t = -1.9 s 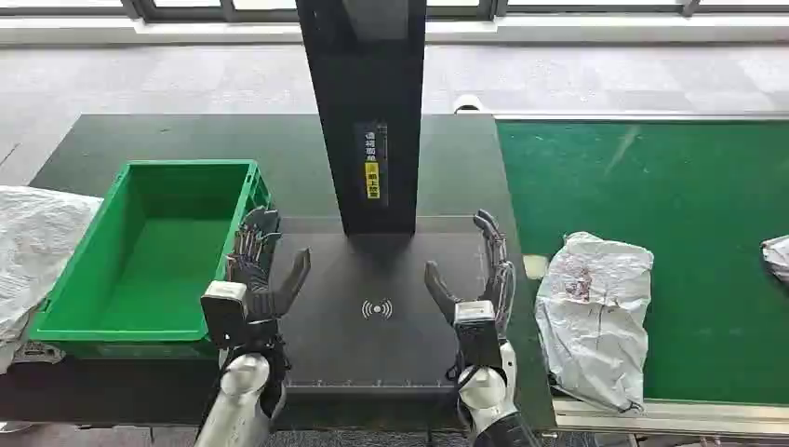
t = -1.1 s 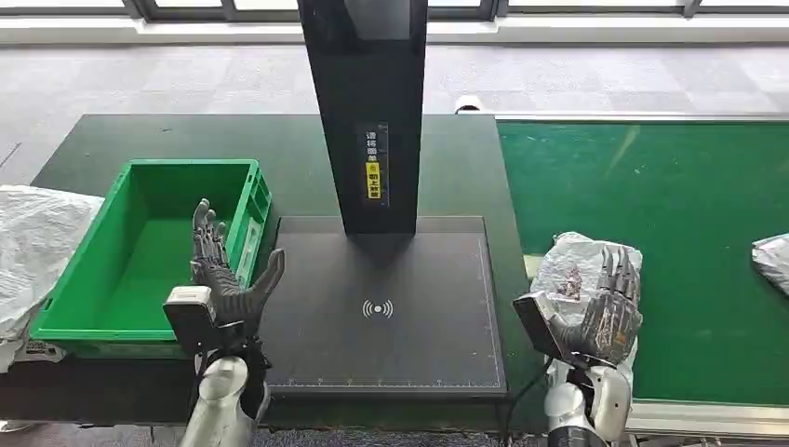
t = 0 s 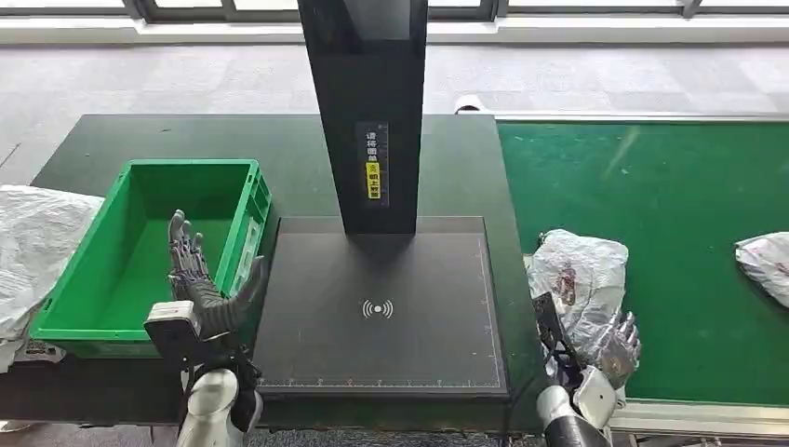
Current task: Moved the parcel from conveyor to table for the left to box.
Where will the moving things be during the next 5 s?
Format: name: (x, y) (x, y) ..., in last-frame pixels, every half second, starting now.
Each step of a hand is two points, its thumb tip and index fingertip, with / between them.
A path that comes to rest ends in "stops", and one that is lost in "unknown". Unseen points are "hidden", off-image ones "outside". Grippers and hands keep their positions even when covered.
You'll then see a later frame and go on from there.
crumpled white plastic parcel: (576, 314) (579, 304) (589, 304) (641, 230) (542, 193) (480, 222) (418, 252) (391, 274) (387, 291) (383, 308) (381, 313)
long white parcel with red print: (775, 272) (773, 274) (771, 277) (768, 280) (764, 284) (762, 288) (760, 291) (757, 295) (754, 298) (750, 302) (745, 305)
left robot hand: (261, 257)/(179, 211) (260, 257)/(178, 211) (264, 259)/(181, 214) (268, 262)/(187, 216) (276, 264)/(200, 217) (282, 267)/(208, 219) (287, 270)/(217, 221) (306, 275)/(238, 219) (332, 282)/(268, 215) (358, 288)/(297, 210) (377, 300)/(334, 239)
right robot hand: (561, 309)/(620, 311) (561, 303)/(582, 319) (567, 304)/(588, 324) (626, 289)/(653, 278) (539, 256)/(561, 241) (484, 271)/(503, 257) (430, 286)/(445, 273) (413, 287)/(440, 265) (420, 279)/(470, 241) (427, 270)/(499, 217) (446, 263)/(533, 210)

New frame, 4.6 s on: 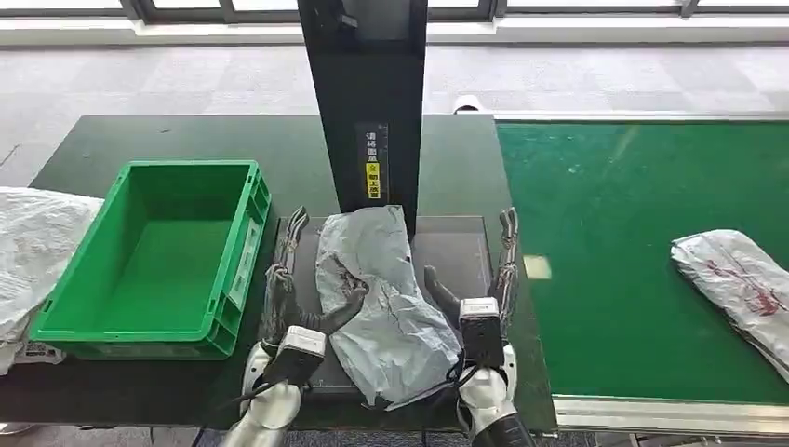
crumpled white plastic parcel: (382, 311) (381, 313) (380, 315) (376, 316) (335, 261) (244, 210) (197, 207) (171, 221) (187, 229) (203, 232) (203, 235)
long white parcel with red print: (750, 303) (744, 306) (739, 309) (734, 311) (727, 314) (721, 314) (716, 315) (710, 315) (704, 315) (698, 315) (693, 315)
left robot hand: (364, 289)/(303, 209) (380, 302)/(341, 247) (397, 316)/(379, 286) (407, 321)/(401, 306) (350, 247)/(340, 232) (264, 194)/(243, 180) (220, 182)/(201, 166) (188, 186)/(166, 170) (192, 197)/(149, 164) (187, 203)/(116, 144) (156, 200)/(54, 155)
right robot hand: (429, 268)/(505, 212) (450, 261)/(541, 210) (471, 255)/(576, 207) (483, 251)/(598, 205) (481, 251)/(594, 204) (475, 254)/(583, 206) (470, 255)/(579, 205) (469, 256)/(578, 205) (467, 256)/(576, 206) (468, 260)/(571, 208) (502, 280)/(586, 226)

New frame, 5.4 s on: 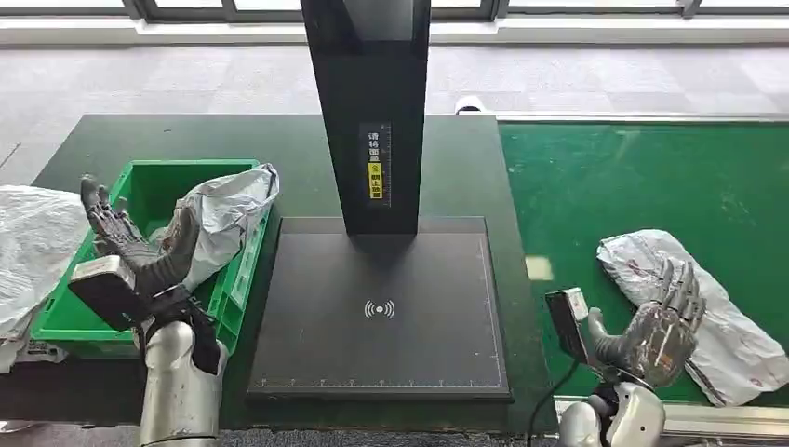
long white parcel with red print: (690, 315) (683, 315) (677, 315) (669, 315) (661, 315) (654, 314) (645, 313) (637, 311) (629, 310) (616, 272) (599, 240)
wide white parcel with red print: hidden hidden hidden hidden hidden (787, 254) (786, 257) (783, 261) (780, 264) (779, 267) (776, 270)
left robot hand: (189, 207)/(89, 178) (217, 241)/(131, 182) (221, 259)/(138, 200) (232, 264)/(159, 209) (241, 268)/(171, 214) (243, 269)/(173, 215) (248, 271)/(179, 216) (255, 274)/(188, 219) stops
right robot hand: (594, 311)/(667, 261) (625, 345)/(700, 303) (629, 345)/(695, 300) (644, 330)/(713, 286) (644, 330)/(714, 292) (639, 328)/(695, 307) (632, 326)/(680, 312) (629, 322)/(665, 322) (625, 319)/(651, 331) (621, 296)/(644, 289) (620, 274)/(641, 261)

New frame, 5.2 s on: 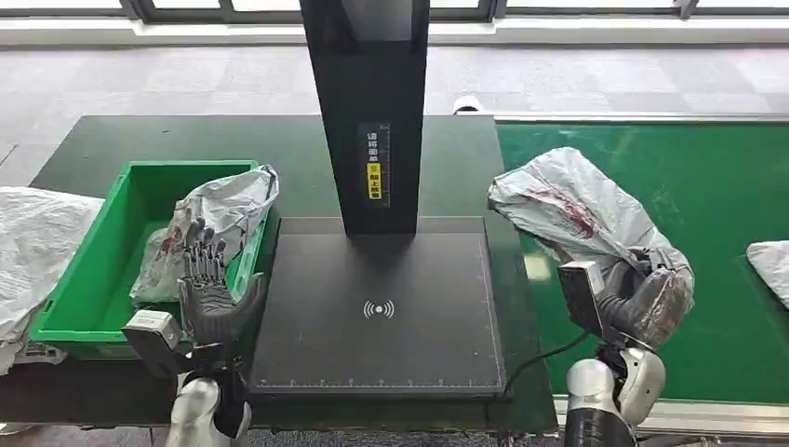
long white parcel with red print: (592, 228) (509, 189) (419, 207) (376, 259) (373, 292) (374, 291) (372, 291) (372, 291) (369, 288) (360, 290) (338, 272)
wide white parcel with red print: (775, 272) (773, 276) (771, 280) (769, 285) (766, 290) (764, 295) (761, 301) (759, 306) (755, 310) (752, 313) (748, 315)
left robot hand: (260, 275)/(195, 222) (266, 277)/(202, 222) (270, 278)/(207, 223) (271, 279)/(208, 225) (274, 279)/(211, 223) (302, 285)/(245, 220) (398, 309)/(373, 222) (413, 309)/(405, 246) (405, 309)/(401, 269) (394, 305)/(392, 283) (370, 277)/(366, 261)
right robot hand: (620, 265)/(641, 253) (554, 245)/(575, 229) (462, 263)/(475, 243) (423, 294)/(433, 273) (431, 302)/(448, 265) (445, 298)/(484, 241) (463, 271)/(552, 216) (469, 270)/(572, 210) stops

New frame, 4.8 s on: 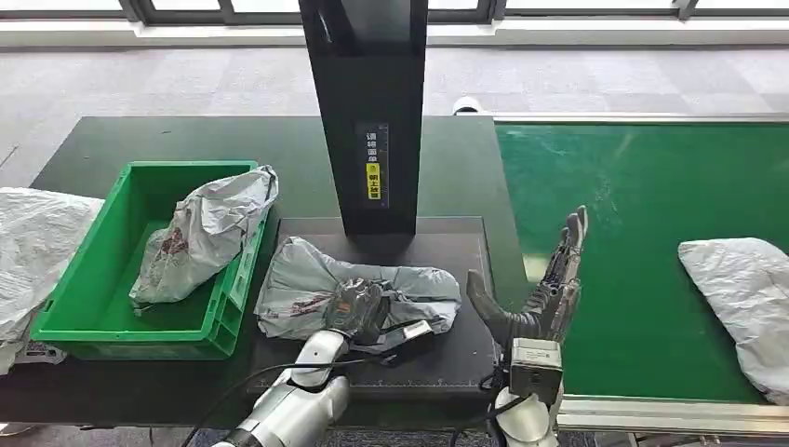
long white parcel with red print: (354, 294) (319, 247) (293, 217) (241, 204) (159, 200) (144, 213) (182, 219) (183, 233) (179, 237) stops
wide white parcel with red print: (750, 315) (745, 316) (741, 317) (736, 317) (730, 317) (725, 318) (720, 319) (715, 319) (710, 319) (707, 320) (700, 320)
left robot hand: (390, 303)/(386, 286) (348, 248)/(343, 231) (314, 214)/(307, 197) (263, 202)/(251, 184) (182, 179)/(166, 164) (168, 185)/(149, 169) (184, 194)/(150, 160) (191, 213)/(128, 154) (184, 217)/(111, 163) (167, 209)/(41, 190) (217, 243)/(126, 180)
right robot hand: (472, 273)/(577, 211) (469, 278)/(573, 213) (467, 280)/(571, 214) (469, 280)/(573, 214) (473, 281)/(581, 218) (468, 285)/(573, 217) (467, 288)/(572, 219) (469, 289)/(573, 219) (480, 287)/(582, 222) (535, 286)/(634, 245) (629, 317)/(725, 283)

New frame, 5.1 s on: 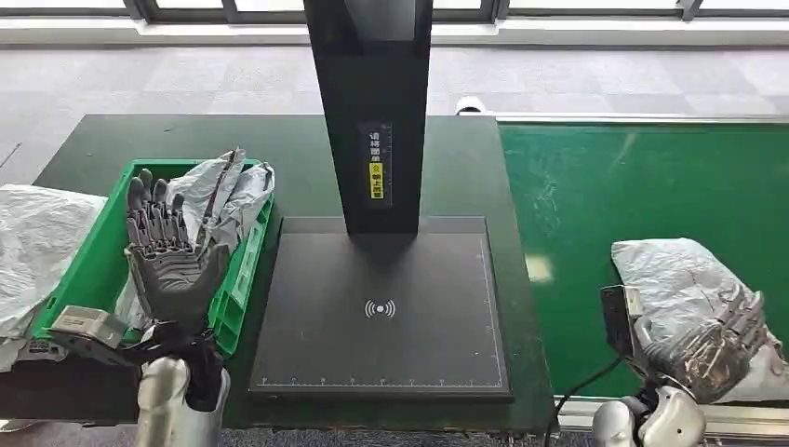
wide white parcel with red print: (699, 320) (692, 320) (685, 321) (678, 321) (668, 322) (630, 309) (562, 279) (510, 272) (484, 289) (452, 281) (428, 275)
left robot hand: (223, 247)/(137, 179) (243, 281)/(176, 199) (250, 294)/(189, 206) (252, 295)/(192, 207) (256, 294)/(198, 210) (263, 294)/(208, 213) (272, 296)/(220, 216) (280, 298)/(232, 220) (285, 299)/(238, 223) stops
right robot hand: (641, 321)/(737, 288) (624, 340)/(698, 303) (613, 351)/(672, 310) (612, 351)/(664, 315) (609, 337)/(651, 328) (593, 316)/(624, 319) (564, 293)/(588, 283) (548, 277)/(565, 254) (530, 277)/(540, 251) (485, 286)/(492, 260) (461, 293)/(467, 263)

